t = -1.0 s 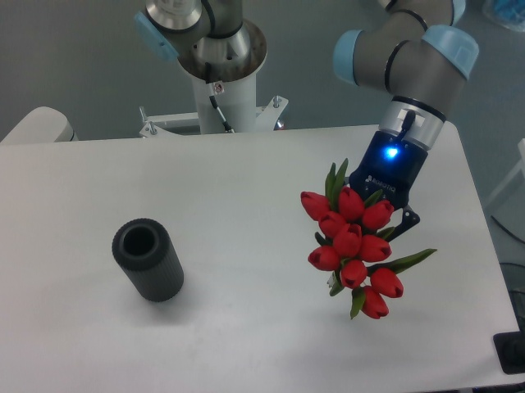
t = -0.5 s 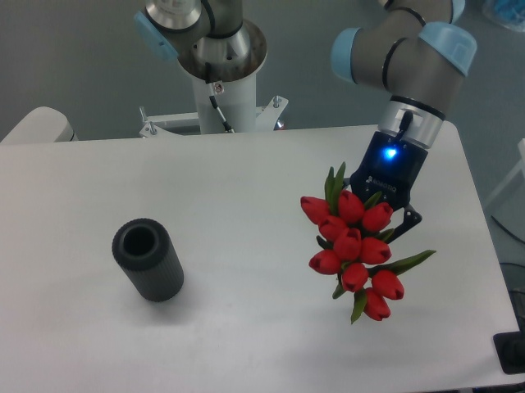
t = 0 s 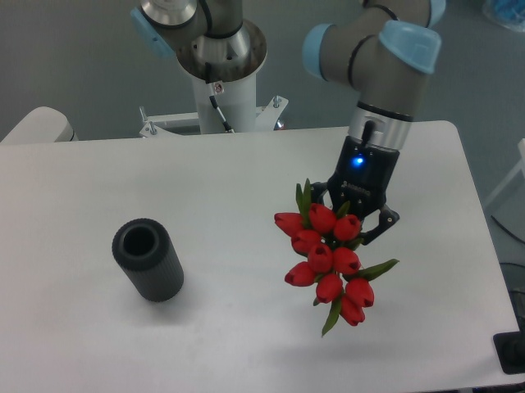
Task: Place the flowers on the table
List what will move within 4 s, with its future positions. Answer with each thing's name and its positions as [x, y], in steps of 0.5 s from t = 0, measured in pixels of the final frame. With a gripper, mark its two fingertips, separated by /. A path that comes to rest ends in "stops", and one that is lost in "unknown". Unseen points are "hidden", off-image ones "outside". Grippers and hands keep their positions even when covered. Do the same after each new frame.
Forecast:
red tulip bouquet: [330, 256] [296, 261] [271, 268] [295, 278] [317, 289] [327, 289] stops
gripper: [340, 265]/[322, 256] [319, 255]/[305, 248] [290, 258]/[280, 250] [305, 269]/[296, 261] [333, 277]/[322, 271] [342, 277]/[330, 271] [359, 286]/[320, 267] [398, 292]/[354, 265] [438, 280]/[396, 245]

